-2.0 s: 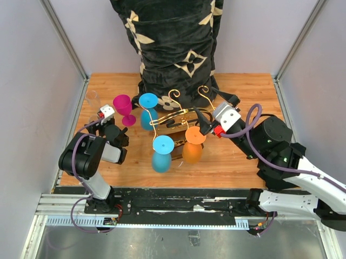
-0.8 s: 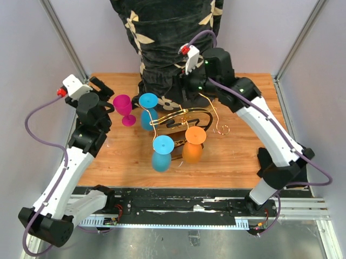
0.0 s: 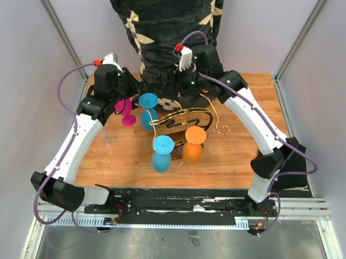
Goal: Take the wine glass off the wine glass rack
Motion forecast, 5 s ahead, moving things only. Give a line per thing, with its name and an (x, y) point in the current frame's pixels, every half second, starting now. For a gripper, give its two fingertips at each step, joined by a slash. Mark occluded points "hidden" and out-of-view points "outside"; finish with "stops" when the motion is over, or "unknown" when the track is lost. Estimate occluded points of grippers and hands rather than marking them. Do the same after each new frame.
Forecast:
blue plastic wine glass: (149, 113) (149, 113) (144, 112) (143, 115) (135, 104) (134, 104) (145, 111) (150, 96) (171, 87) (224, 92) (240, 104)
orange plastic wine glass: (194, 145) (194, 145) (194, 145) (194, 145) (193, 145) (186, 143) stops
blue plastic wine glass: (162, 154) (162, 154) (162, 154) (162, 154) (162, 154) (155, 151) stops
gold wire wine glass rack: (182, 126) (182, 126) (182, 126) (182, 126) (181, 125) (176, 124) stops
robot's left gripper: (137, 86)/(142, 84) (139, 97)/(144, 95) (141, 99)/(142, 98) (145, 103)/(149, 101) (142, 99)/(142, 99) (139, 98)/(139, 98) (148, 107)/(148, 107) (151, 92)/(151, 92) (160, 86)/(160, 86) (230, 98)/(230, 98) (255, 131)/(256, 131)
robot's right gripper: (161, 96)/(170, 91) (167, 94)/(176, 89) (171, 93)/(180, 89) (172, 93)/(182, 89) (174, 93)/(183, 89) (176, 93)/(185, 90) (177, 93)/(186, 90) (179, 91)/(190, 87) (211, 79)/(225, 77) (286, 68)/(314, 75) (322, 75)/outside

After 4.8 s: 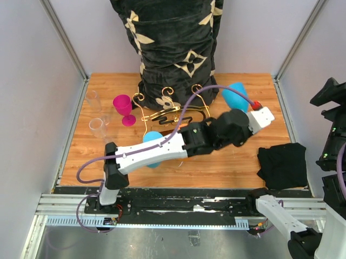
blue plastic wine glass: (238, 101) (243, 109) (245, 118) (233, 117) (222, 115) (223, 117) (231, 123) stops
robot's left gripper: (248, 127)/(248, 127) (252, 140)/(252, 140) (245, 139)/(245, 139) (231, 136)/(231, 136) (222, 134)/(222, 134) (221, 133)/(222, 137) (230, 134)/(232, 145) (233, 142)/(237, 160) (248, 144)/(256, 166) (196, 91)/(223, 108) (109, 79)/(138, 76)
robot's right gripper: (329, 75)/outside (314, 76)/(345, 87) (321, 83)/outside (313, 83)/(345, 92) (308, 84)/(339, 92) (307, 84)/(338, 92) (306, 84)/(337, 91) (304, 83)/(335, 90) (298, 78)/(327, 85) (268, 70)/(290, 75) (200, 108)/(210, 108)

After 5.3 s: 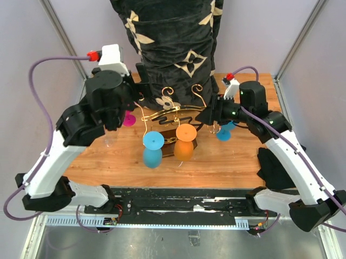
orange plastic wine glass: (185, 142) (185, 142) (187, 140) (190, 135) (189, 136) (187, 137) (186, 142) (186, 143) (186, 141) (187, 135) (187, 138)
robot's left gripper: (123, 79)/(150, 76) (138, 88)/(162, 86) (136, 89)/(159, 87) (133, 90)/(157, 89) (134, 91)/(157, 89) (134, 91)/(157, 89) (134, 92)/(157, 91) stops
robot's right gripper: (196, 118)/(205, 117) (190, 130)/(196, 129) (191, 127)/(191, 127) (190, 123)/(190, 123) (186, 127)/(186, 127) (176, 123)/(176, 123) (183, 128)/(187, 127) (191, 130)/(197, 128) (188, 135)/(193, 133) (191, 132)/(191, 132) (185, 134)/(185, 134)

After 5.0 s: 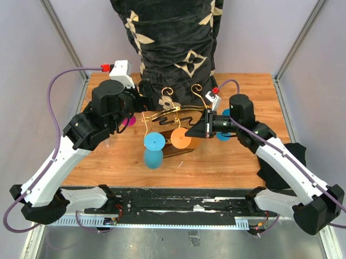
orange plastic wine glass: (187, 138) (183, 131) (192, 118) (211, 102) (270, 64) (273, 74) (272, 79) (269, 85) (267, 88) stops
robot's left gripper: (136, 93)/(159, 93) (136, 94)/(159, 94) (134, 95)/(157, 95) (134, 95)/(156, 95) (141, 95)/(163, 97) (137, 96)/(160, 98) (135, 96)/(158, 98) (136, 94)/(159, 96) (140, 93)/(163, 96) (134, 95)/(155, 95) (136, 121)/(153, 119)
robot's right gripper: (185, 134)/(185, 134) (180, 121)/(180, 121) (200, 110)/(200, 110) (214, 94)/(214, 94) (250, 62)/(251, 62) (254, 78)/(255, 78) (255, 91)/(256, 90) (255, 99)/(256, 98) (248, 100)/(255, 93) (233, 88)/(245, 83) (242, 72)/(260, 69)

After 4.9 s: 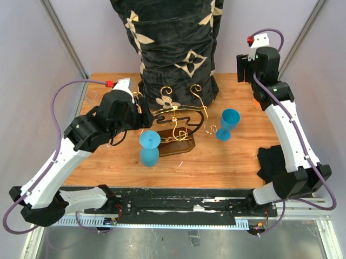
blue plastic wine glass: (149, 148) (153, 150) (156, 151) (157, 152) (162, 154) (163, 156) (163, 155) (154, 148) (145, 146) (141, 148) (151, 138)
robot's left gripper: (136, 118)/(153, 117) (141, 136)/(152, 134) (144, 138)/(152, 137) (146, 140)/(153, 139) (151, 143)/(157, 142) (158, 146)/(163, 144) (164, 148)/(165, 147) (156, 139)/(157, 139) (152, 140)/(152, 140) (147, 144)/(147, 144) (153, 129)/(153, 129)
robot's right gripper: (243, 70)/(261, 68) (239, 78)/(256, 76) (240, 79)/(257, 77) (241, 79)/(258, 77) (241, 80)/(259, 78) (243, 80)/(261, 79) (243, 80)/(261, 79) (245, 80)/(263, 79) (246, 80)/(264, 79) (245, 81)/(263, 80) (244, 82)/(262, 81)

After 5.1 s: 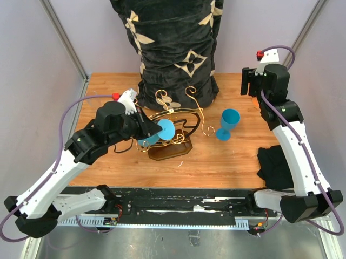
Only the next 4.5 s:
blue plastic wine glass: (155, 134) (164, 127) (166, 117) (168, 117) (169, 112) (177, 96) (226, 64) (243, 53) (248, 61) (245, 72)
robot's left gripper: (161, 127)/(161, 127) (164, 122)/(164, 122) (159, 115)/(159, 115) (164, 115)/(164, 115) (165, 115)/(165, 115) (153, 110)/(161, 109) (133, 109)/(141, 110) (129, 112)/(138, 115) (125, 110)/(134, 115) (131, 107)/(141, 112)
robot's right gripper: (245, 81)/(264, 80) (236, 86)/(254, 85) (197, 105)/(200, 101) (184, 122)/(183, 115) (174, 115)/(174, 115) (180, 101)/(180, 101) (218, 87)/(219, 86) (227, 74)/(228, 73) (240, 80)/(240, 80) (238, 94)/(238, 93)

